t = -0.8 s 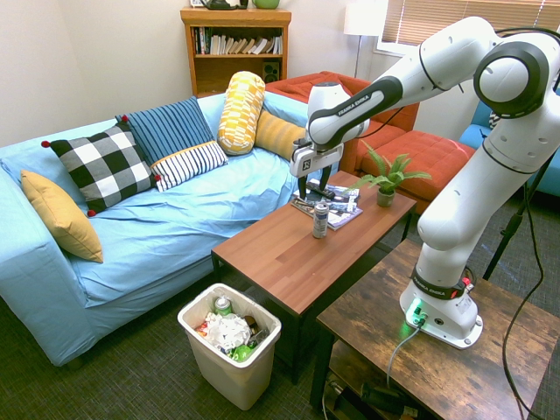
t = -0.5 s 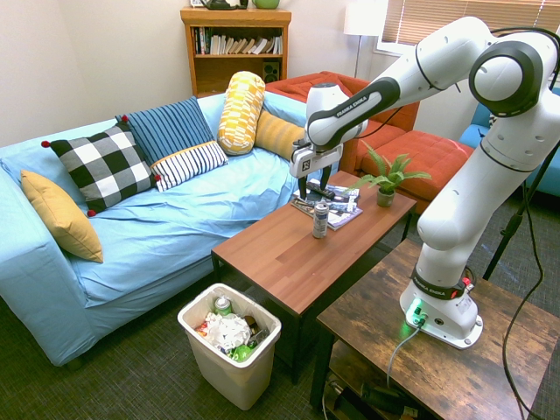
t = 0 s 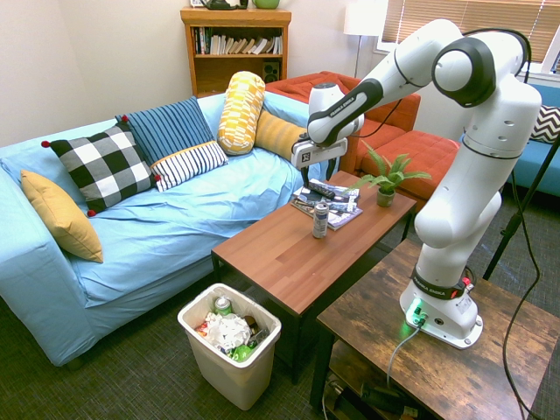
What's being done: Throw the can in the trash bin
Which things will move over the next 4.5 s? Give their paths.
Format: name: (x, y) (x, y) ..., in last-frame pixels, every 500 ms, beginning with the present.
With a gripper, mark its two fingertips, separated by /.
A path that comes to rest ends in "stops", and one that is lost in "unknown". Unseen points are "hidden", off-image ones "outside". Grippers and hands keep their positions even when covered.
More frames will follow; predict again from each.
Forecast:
silver drink can: (320, 220) (320, 220) (320, 220) (320, 220) (320, 220) (317, 216) (307, 209) (260, 235) (238, 278) (235, 295)
robot gripper: (307, 187)/(327, 180) (309, 197)/(330, 191) (310, 209)/(331, 202) (312, 217)/(334, 210) (313, 219)/(334, 212) (311, 215)/(328, 209) (302, 210)/(314, 204) (254, 238)/(266, 229) (232, 283)/(243, 272) (228, 299)/(240, 288)

